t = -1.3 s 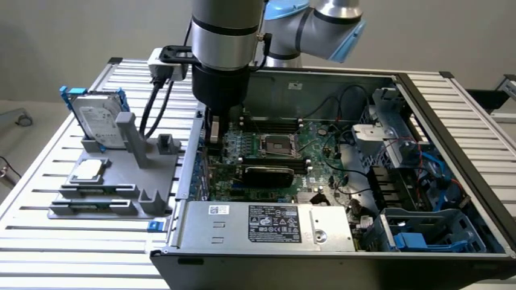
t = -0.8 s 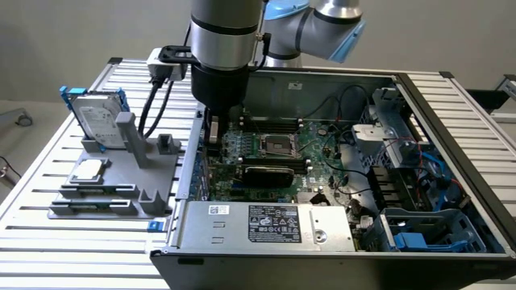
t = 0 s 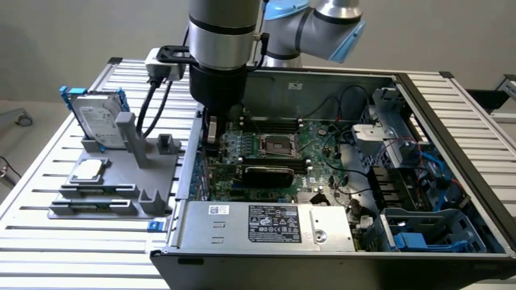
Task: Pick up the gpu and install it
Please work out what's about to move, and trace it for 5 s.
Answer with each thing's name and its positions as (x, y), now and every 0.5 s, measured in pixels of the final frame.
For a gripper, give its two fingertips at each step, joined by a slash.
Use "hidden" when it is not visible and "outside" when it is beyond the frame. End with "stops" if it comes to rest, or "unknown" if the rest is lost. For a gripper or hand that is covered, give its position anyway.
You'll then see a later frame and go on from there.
gripper: (212, 154)/(212, 154) (211, 153)/(211, 154) (211, 153)/(211, 153) (211, 152)/(211, 153) (211, 151)/(211, 151) (211, 147)/(211, 147) (215, 147)/(215, 147) (220, 147)/(220, 147) (218, 148)/(218, 148) (214, 151)/(214, 151) (213, 152)/(213, 152)

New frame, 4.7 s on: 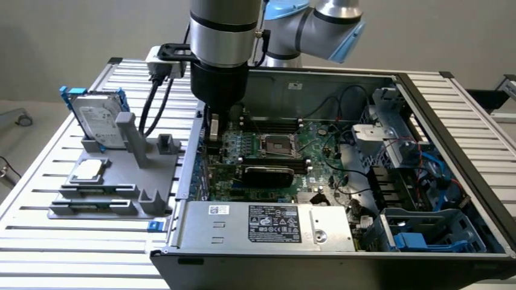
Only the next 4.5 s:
gripper: (213, 152)/(213, 152) (213, 152)/(213, 152) (211, 153)/(211, 153) (210, 153)/(210, 153) (211, 153)/(211, 153) (216, 153)/(216, 153) (223, 151)/(223, 152) (232, 148)/(232, 149) (243, 147)/(243, 147) (255, 143)/(255, 143)

